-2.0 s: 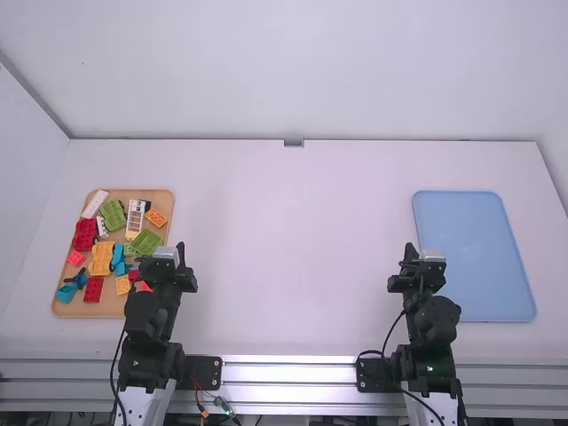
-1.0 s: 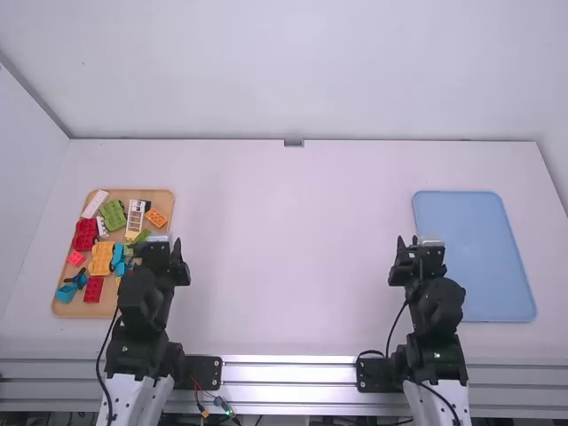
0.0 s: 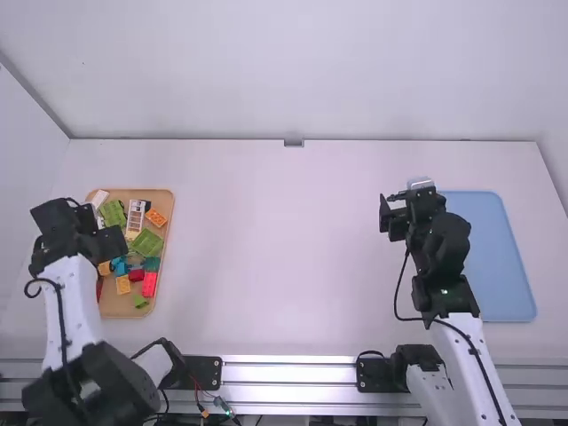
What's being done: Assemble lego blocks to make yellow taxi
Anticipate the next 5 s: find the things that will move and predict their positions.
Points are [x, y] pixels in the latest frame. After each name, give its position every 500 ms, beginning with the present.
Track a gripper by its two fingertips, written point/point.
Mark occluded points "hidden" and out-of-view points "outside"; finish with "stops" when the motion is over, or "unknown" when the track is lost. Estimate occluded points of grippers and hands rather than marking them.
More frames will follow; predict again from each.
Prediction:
yellow wheeled lego car base: [101, 258] [101, 258] [101, 258] [101, 258] [101, 258] [102, 258] [102, 258] [102, 258] [115, 232] [162, 229] [232, 242]
robot's left gripper: [83, 253]/[118, 241] [69, 271]/[105, 262] [77, 265]/[105, 260] [81, 265]/[108, 262] [87, 266]/[112, 263] [87, 264]/[110, 262] [93, 268]/[117, 265] [95, 268]/[114, 266] [86, 252]/[107, 246] [186, 215]/[203, 226] [267, 235]/[272, 254]
robot's right gripper: [380, 196]/[418, 187] [374, 181]/[417, 169] [373, 179]/[417, 166] [373, 179]/[417, 166] [373, 178]/[417, 165] [374, 177]/[417, 164] [374, 177]/[417, 164] [374, 174]/[418, 162] [373, 178]/[417, 165] [372, 179]/[415, 167] [375, 187]/[420, 176]

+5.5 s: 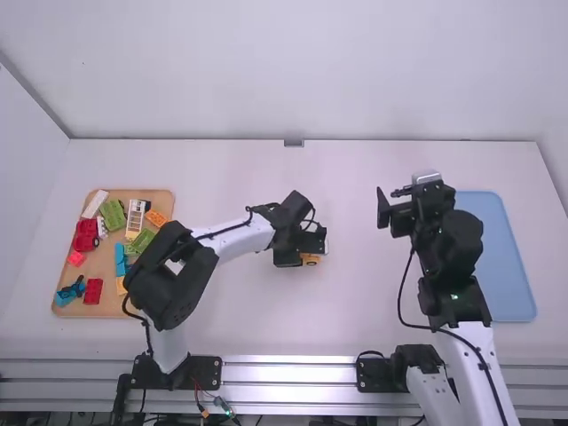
robot's left gripper: [296, 244]/[296, 263] [295, 247]/[295, 266] [288, 244]/[288, 277] [203, 194]/[232, 211] [112, 247]/[150, 234] [91, 294]/[121, 276] [103, 287]/[126, 277] [114, 285]/[131, 278] [113, 288]/[130, 281] [121, 293]/[140, 286] [118, 294]/[131, 289]
robot's right gripper: [378, 189]/[423, 177] [376, 190]/[421, 178] [377, 189]/[422, 178] [377, 189]/[422, 177] [378, 185]/[424, 174] [380, 179]/[427, 167] [367, 177]/[411, 160] [365, 177]/[409, 159] [359, 177]/[403, 158] stops

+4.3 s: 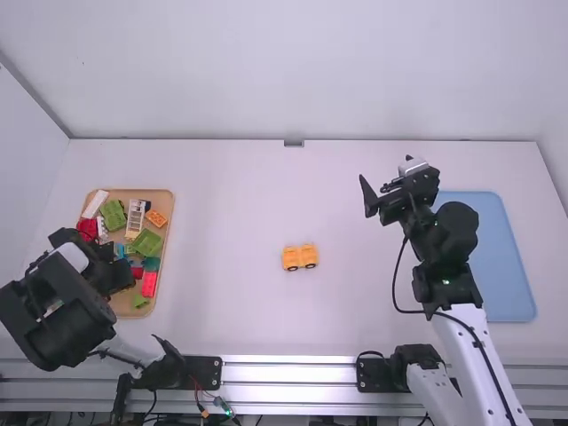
small yellow lego brick: hidden hidden hidden hidden hidden [287, 182] [301, 191] [300, 191] [301, 190] [301, 189] [326, 182]
robot's left gripper: [117, 289]/[135, 283] [116, 295]/[133, 288] [119, 294]/[130, 290] [118, 259]/[128, 255] [228, 180]/[234, 187] [293, 181]/[293, 192] [303, 194]/[301, 204] [303, 194]/[302, 204] [303, 193]/[302, 203] [303, 193]/[302, 203] [301, 185]/[302, 214]
robot's right gripper: [361, 177]/[404, 158] [360, 176]/[404, 157] [359, 177]/[402, 157] [343, 178]/[383, 155] [327, 186]/[350, 158] [311, 209]/[310, 178] [306, 202]/[307, 178] [299, 201]/[300, 181] [299, 197]/[300, 182] [295, 195]/[296, 185] [315, 179]/[318, 172]

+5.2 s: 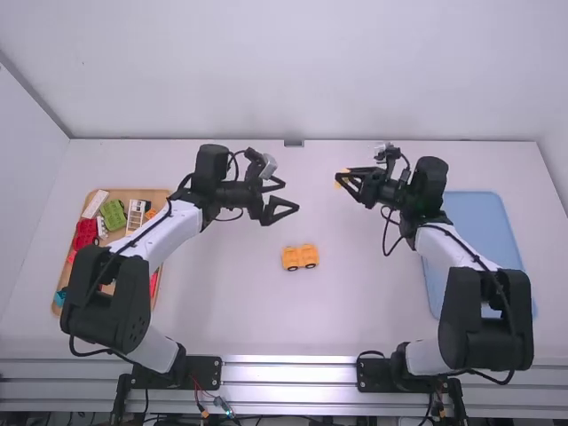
small yellow lego brick: [343, 178] hidden hidden [342, 253] [344, 250] [344, 254] hidden [344, 253] stops
robot's left gripper: [287, 184]/[299, 208] [240, 172]/[263, 186] [223, 171]/[244, 182] [224, 171]/[244, 183] [224, 171]/[244, 182] [224, 172]/[244, 183] [224, 172]/[244, 183] [253, 191]/[264, 218] [282, 221]/[286, 256] [287, 236]/[290, 268] [289, 237]/[293, 269]
robot's right gripper: [334, 175]/[339, 171] [348, 209]/[356, 205] [338, 250]/[340, 242] [336, 259]/[337, 251] [335, 256]/[336, 247] [337, 259]/[338, 251] [334, 269]/[339, 239] [337, 247]/[342, 214] [339, 264]/[347, 232] [339, 269]/[348, 239] [339, 259]/[342, 249]

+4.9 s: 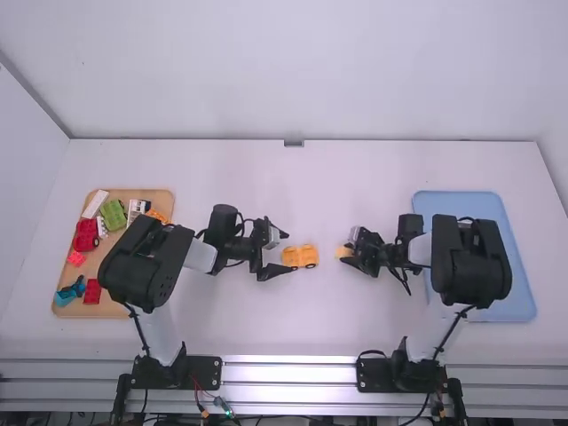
small yellow lego brick: [343, 253] [338, 253] [337, 254] [321, 258] [310, 263] stops
robot's left gripper: [289, 237]/[293, 269] [292, 244]/[297, 275] [298, 241]/[302, 267] [300, 254]/[300, 271] stops
robot's right gripper: [340, 258]/[344, 247] [336, 258]/[338, 250] [335, 259]/[337, 251] [319, 264]/[320, 255] [308, 268]/[308, 259] stops

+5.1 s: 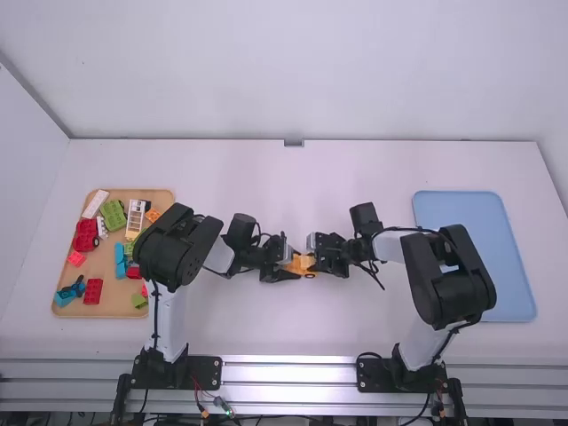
robot's right gripper: [308, 268]/[308, 259] [310, 266]/[310, 257] [307, 267]/[307, 258] [310, 266]/[310, 257] [311, 269]/[311, 251] [311, 264]/[311, 257] [312, 271]/[313, 248] [310, 254]/[310, 254] [309, 258]/[309, 258] [309, 260]/[309, 260] [307, 255]/[307, 255]

